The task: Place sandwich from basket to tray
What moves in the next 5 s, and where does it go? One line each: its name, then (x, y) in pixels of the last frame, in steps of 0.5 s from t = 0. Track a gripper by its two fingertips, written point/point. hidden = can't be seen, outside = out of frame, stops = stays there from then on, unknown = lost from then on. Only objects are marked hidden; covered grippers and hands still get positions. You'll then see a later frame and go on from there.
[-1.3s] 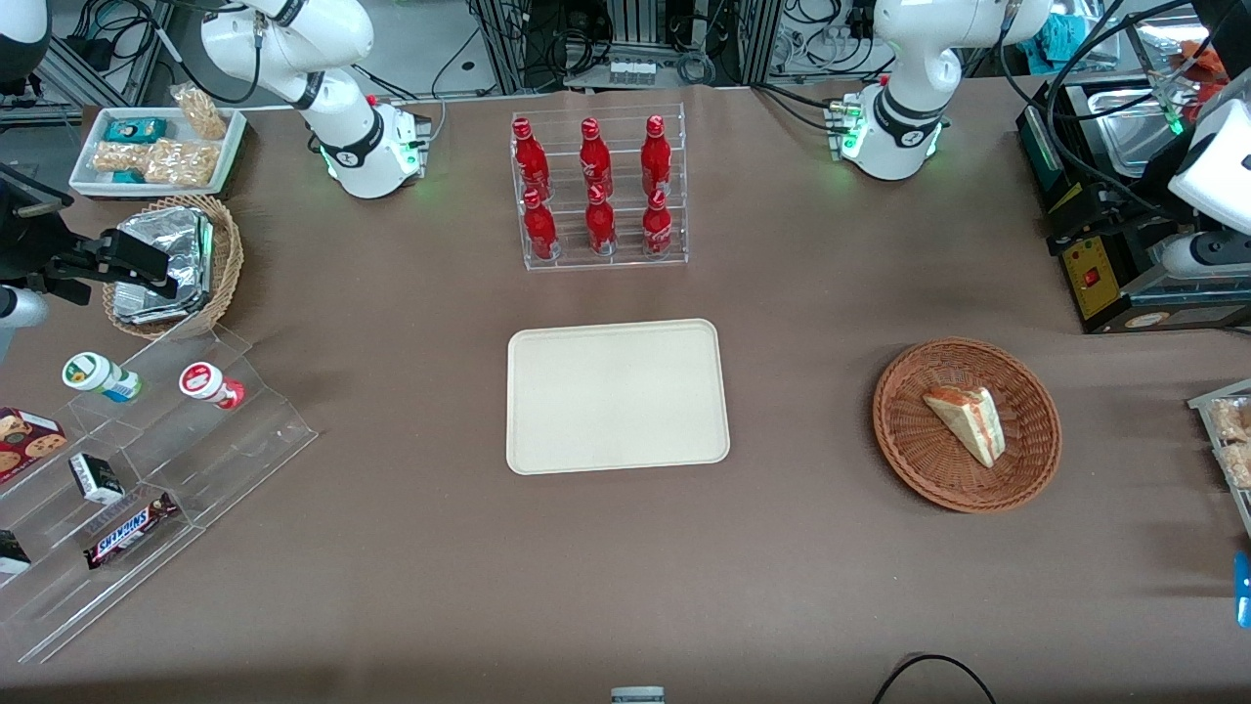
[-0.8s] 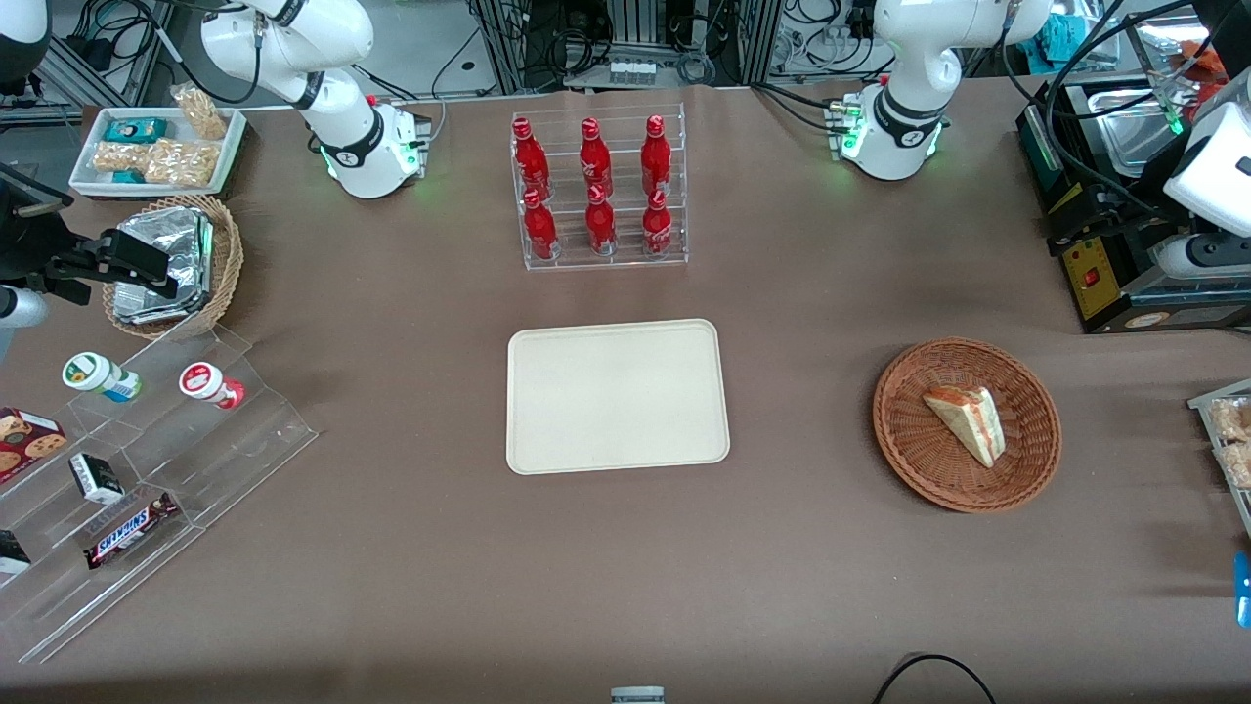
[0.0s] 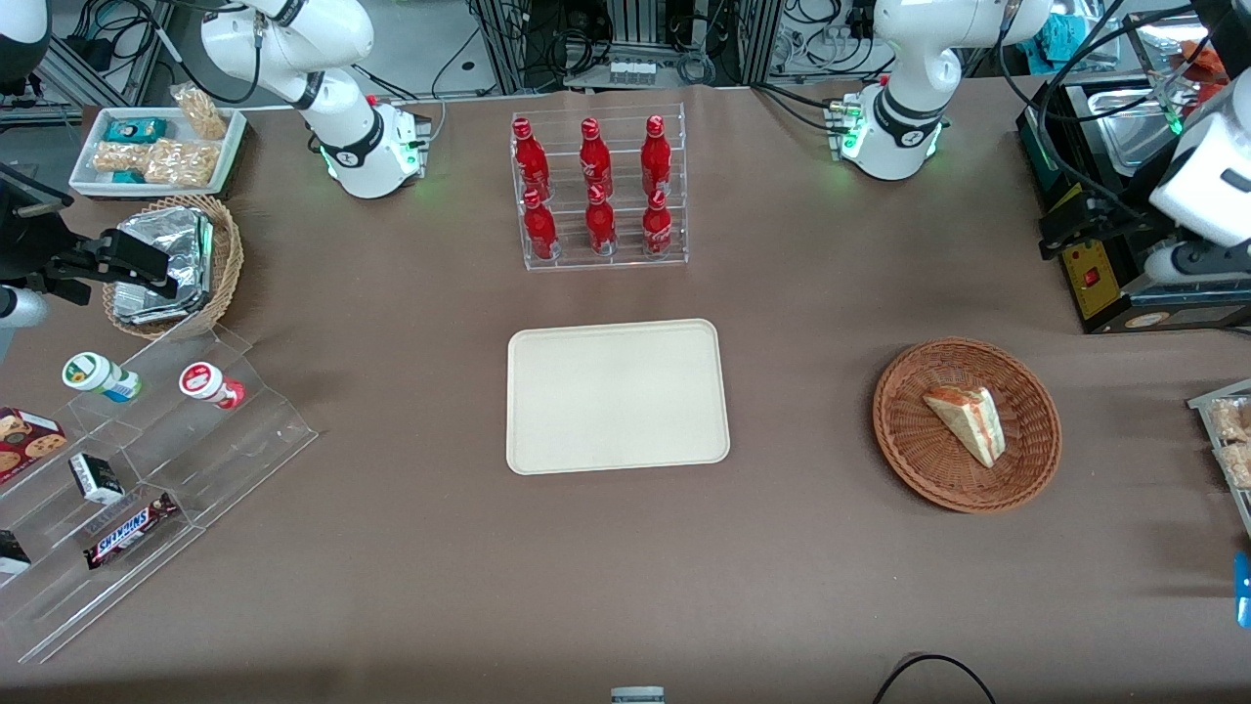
triangular sandwich: (970, 422) (970, 422) (970, 422) (970, 422) (970, 422) (924, 410) (863, 394) (746, 387) (633, 381) (627, 383) (622, 385)
gripper: (1046, 252)/(1129, 246) (985, 332)/(1053, 327) (970, 380)/(1026, 365) (973, 417)/(1013, 383) (957, 428)/(986, 395) (963, 384)/(971, 376) (881, 373)/(890, 372) (717, 365)/(726, 364) (625, 358)/(634, 357) (611, 370)/(628, 367) (593, 364)/(646, 355)

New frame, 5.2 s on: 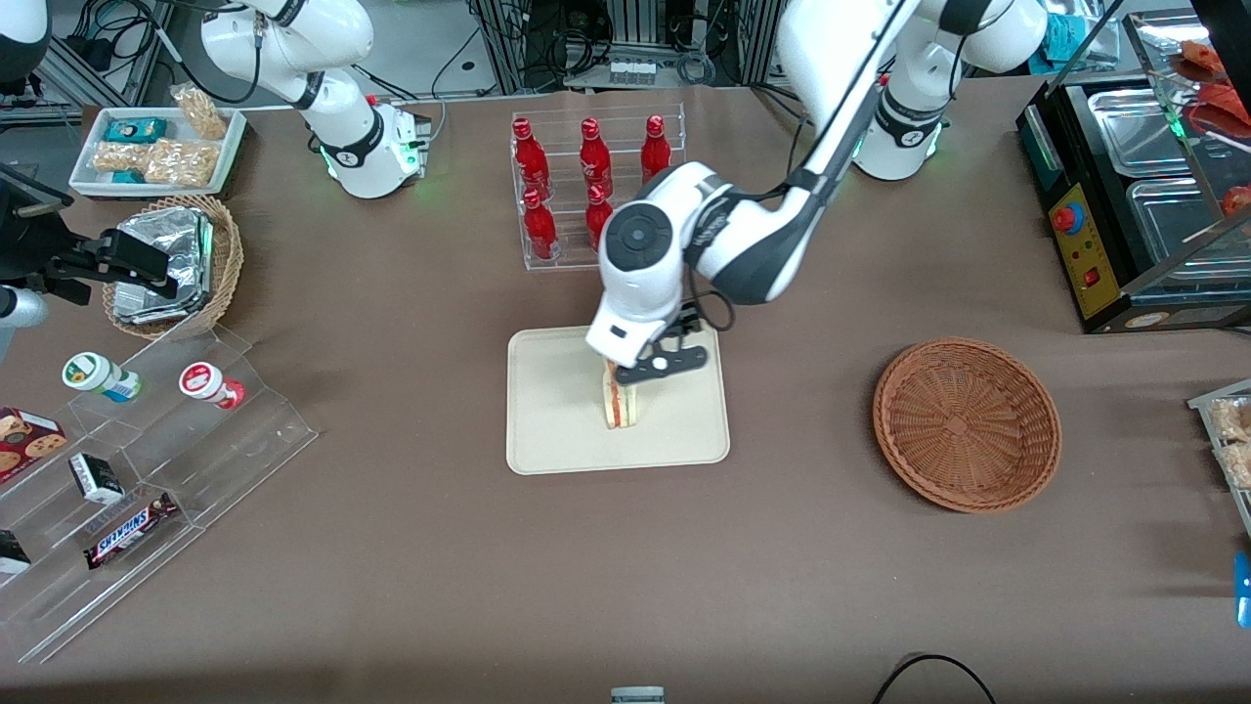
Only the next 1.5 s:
gripper: (624, 353)/(679, 340) (756, 370)/(816, 358) (912, 320)/(982, 315) (1033, 278)/(1114, 274)

